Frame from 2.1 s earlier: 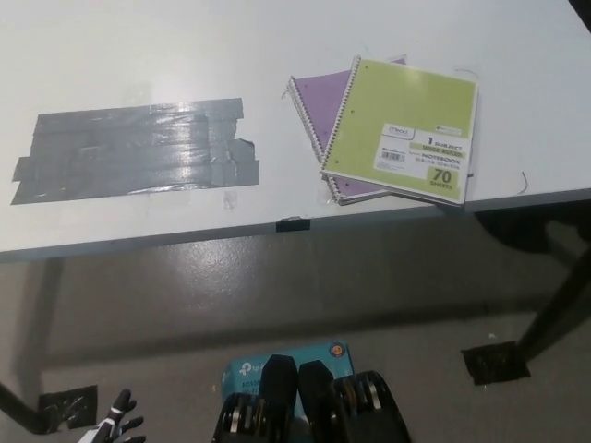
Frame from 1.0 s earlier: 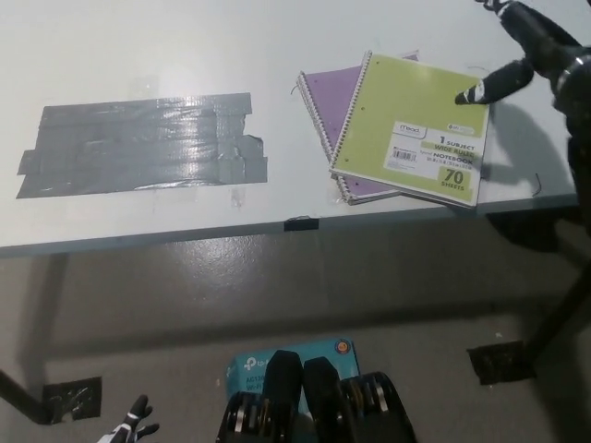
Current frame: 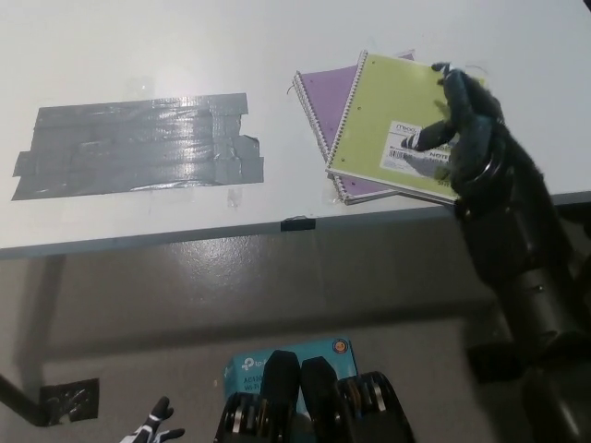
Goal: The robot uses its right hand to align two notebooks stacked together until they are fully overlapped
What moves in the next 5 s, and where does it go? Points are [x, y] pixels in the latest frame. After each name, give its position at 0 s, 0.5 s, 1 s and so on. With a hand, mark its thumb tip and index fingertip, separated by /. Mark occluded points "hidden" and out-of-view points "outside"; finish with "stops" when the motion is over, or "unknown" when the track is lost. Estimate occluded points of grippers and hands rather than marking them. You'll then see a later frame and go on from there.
green spiral notebook: [411, 126] [411, 126] [410, 124] [410, 128] [412, 130] [414, 134] [417, 142] [421, 143] [423, 132] [413, 127] [396, 131]
left robot hand: [165, 398]/[184, 431] [177, 400]/[195, 432] [183, 399]/[198, 429] [186, 395]/[202, 428] [188, 395]/[206, 430] [188, 396]/[208, 432] stops
right robot hand: [402, 144]/[432, 66] [392, 153]/[421, 82] [382, 162]/[404, 109] [382, 165]/[400, 122] [384, 168]/[400, 127] [391, 175]/[400, 140] [404, 188]/[403, 155] [420, 191]/[411, 157] [424, 176]/[415, 145] [415, 170]/[404, 142] [405, 176]/[389, 149]

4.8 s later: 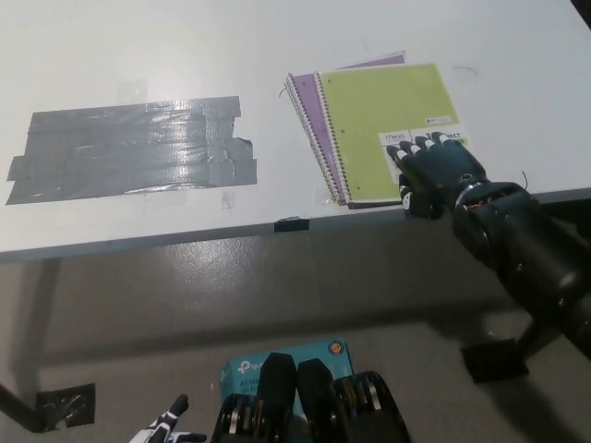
green spiral notebook: [396, 130] [395, 131] [387, 130] [380, 128] [380, 126] [378, 125] [377, 125] [378, 123] [378, 123] [378, 123] [388, 126]
left robot hand: [184, 396]/[206, 437] [186, 395]/[205, 433] [187, 394]/[206, 432] [190, 395]/[209, 434] [191, 396]/[213, 437] [192, 397]/[215, 439] [194, 401]/[213, 441] [196, 410]/[212, 441] [196, 425]/[211, 441] [192, 437]/[207, 441] outside
right robot hand: [403, 175]/[389, 148] [409, 177]/[391, 150] [404, 178]/[382, 150] [398, 179]/[377, 148] [394, 177]/[377, 145] [389, 177]/[374, 145] [388, 176]/[373, 145] [387, 175]/[372, 143] [385, 174]/[368, 122] [380, 132]/[356, 48] [395, 6]/[411, 0]

